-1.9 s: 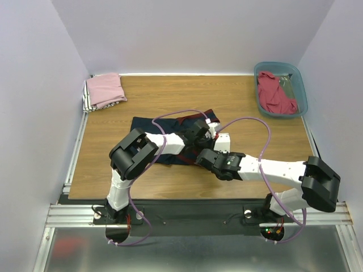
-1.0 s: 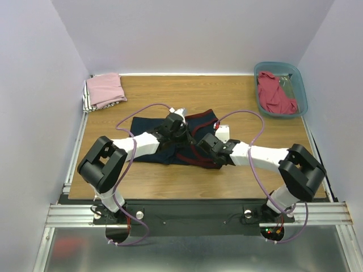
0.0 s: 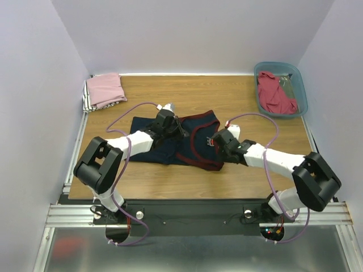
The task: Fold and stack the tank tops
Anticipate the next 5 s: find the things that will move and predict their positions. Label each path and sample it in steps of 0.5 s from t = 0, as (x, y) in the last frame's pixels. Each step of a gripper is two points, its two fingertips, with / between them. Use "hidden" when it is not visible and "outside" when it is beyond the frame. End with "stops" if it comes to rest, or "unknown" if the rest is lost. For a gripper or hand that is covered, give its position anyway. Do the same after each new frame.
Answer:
navy tank top with red trim: (175, 141) (175, 141) (175, 141) (175, 141) (175, 141) (175, 142) (176, 143) (178, 145) (180, 147) (183, 147) (184, 147)
robot's left gripper: (187, 135)/(189, 134) (192, 117)/(194, 116) (187, 116)/(189, 115) (179, 116)/(181, 115) (174, 118)/(175, 117) (168, 124)/(169, 123) (166, 125)/(168, 124) (172, 120)/(173, 119) (204, 112)/(207, 111) (219, 126)/(222, 126) (221, 129)/(224, 128)
robot's right gripper: (220, 156)/(224, 157) (217, 108)/(222, 111) (205, 100)/(210, 104) (208, 110)/(213, 115) (208, 110)/(212, 115) (212, 115)/(212, 115) (221, 118)/(221, 118) (223, 131)/(223, 131) (223, 130)/(223, 130) (224, 133)/(224, 133) (226, 129)/(230, 130)

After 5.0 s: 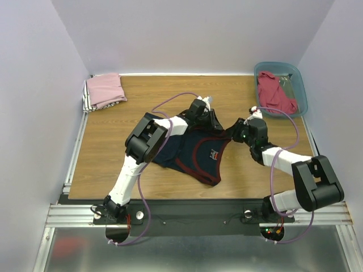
navy tank top with red trim: (184, 147) (184, 147) (184, 147) (183, 146) (185, 143) (188, 140) stops
robot's left gripper: (221, 129)/(224, 128) (222, 134)/(224, 133) (222, 134)/(224, 134) (223, 139)/(225, 139) (229, 131)/(230, 131) (235, 127)/(237, 126) (240, 122)/(242, 120) (224, 112)/(226, 111) (222, 135)/(224, 134) (225, 142)/(227, 142) (226, 143)/(229, 143)
robot's right gripper: (226, 129)/(230, 130) (226, 133)/(231, 135) (226, 138)/(230, 140) (230, 136)/(230, 136) (230, 125)/(230, 125) (230, 112)/(239, 117) (238, 120)/(247, 125) (219, 154)/(227, 156) (226, 156)/(234, 158) (228, 162)/(234, 163) (230, 165)/(231, 165)

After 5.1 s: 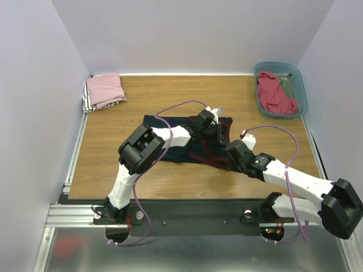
navy tank top with red trim: (188, 140) (188, 139) (189, 138) (190, 136) (191, 136) (191, 136) (191, 136) (191, 136) (195, 136) stops
robot's left gripper: (227, 143)/(229, 143) (226, 142)/(228, 142) (212, 132)/(214, 132) (188, 128)/(191, 126) (159, 124)/(163, 121) (144, 124)/(150, 119) (137, 120)/(143, 116) (133, 119)/(139, 114) (141, 135)/(147, 130) (143, 140)/(149, 135) (144, 140)/(149, 136)
robot's right gripper: (230, 164)/(230, 164) (231, 153)/(231, 153) (236, 150)/(236, 150) (233, 143)/(238, 144) (229, 132)/(243, 136) (180, 141)/(192, 140) (141, 158)/(152, 154) (143, 160)/(151, 156) (160, 167)/(162, 166) (162, 172)/(167, 170) (161, 176)/(167, 172)

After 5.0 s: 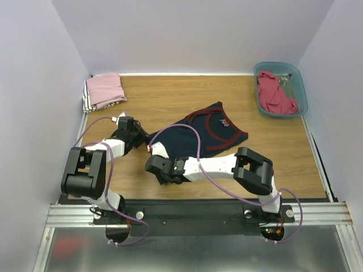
navy tank top with red trim: (196, 139) (194, 140) (184, 146) (178, 146) (194, 148) (206, 151) (202, 150) (172, 146) (166, 145) (171, 144) (176, 141)
robot's left gripper: (144, 140)/(150, 136) (148, 137)/(149, 137) (133, 126)/(134, 126) (151, 111)/(151, 110) (188, 107)/(189, 106) (211, 117)/(211, 117) (183, 105)/(184, 105) (140, 109)/(140, 108) (148, 98)/(149, 98) (188, 118)/(188, 118) (192, 112)/(193, 112)
robot's right gripper: (161, 176)/(167, 172) (163, 174)/(163, 173) (131, 170)/(131, 170) (138, 161)/(138, 161) (175, 153)/(175, 153) (198, 160)/(198, 160) (174, 147)/(174, 147) (126, 148)/(126, 148) (131, 143)/(131, 143) (177, 161)/(177, 161) (180, 154)/(180, 154)

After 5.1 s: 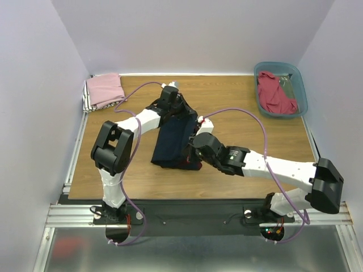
navy tank top with red trim: (177, 141) (184, 140) (184, 139) (167, 140) (164, 141) (176, 141) (190, 141) stops
robot's left gripper: (193, 112)/(193, 111) (205, 113)/(206, 113) (163, 99)/(164, 99) (129, 107)/(129, 107) (127, 107)/(127, 107) (164, 103)/(164, 102) (200, 112)/(202, 111) (192, 101)/(199, 97) (161, 123)/(174, 116) (164, 138)/(177, 132) (172, 140)/(178, 137)
robot's right gripper: (181, 153)/(181, 153) (195, 148)/(195, 148) (156, 143)/(156, 143) (124, 151)/(125, 151) (125, 154)/(125, 154) (155, 152)/(155, 152) (197, 160)/(200, 160) (204, 162)/(215, 163) (180, 161)/(189, 159) (183, 169)/(187, 168) (182, 169)/(185, 168)

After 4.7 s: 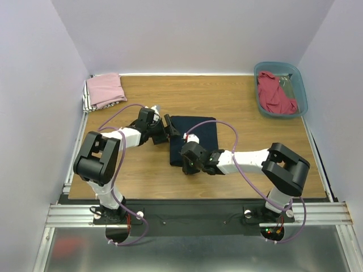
navy tank top with red trim: (193, 141) (189, 138) (166, 104) (144, 91) (132, 87) (127, 84) (121, 81) (112, 81) (107, 89) stops
robot's left gripper: (168, 140)/(180, 134) (173, 137)/(174, 136) (151, 97)/(153, 96) (127, 82)/(129, 82) (117, 78)/(119, 78) (115, 73)/(117, 72) (113, 67)/(115, 67) (96, 70)/(98, 70) (84, 77)/(96, 71) (122, 79)/(135, 74) (175, 126)/(189, 127)
robot's right gripper: (183, 169)/(186, 169) (176, 161)/(184, 159) (173, 145)/(183, 142) (174, 150)/(183, 146) (171, 151)/(180, 147) (170, 151)/(178, 147) (170, 151)/(178, 147) (169, 152)/(178, 148) (168, 153)/(179, 147) (174, 143)/(187, 137) (195, 140)/(214, 137)

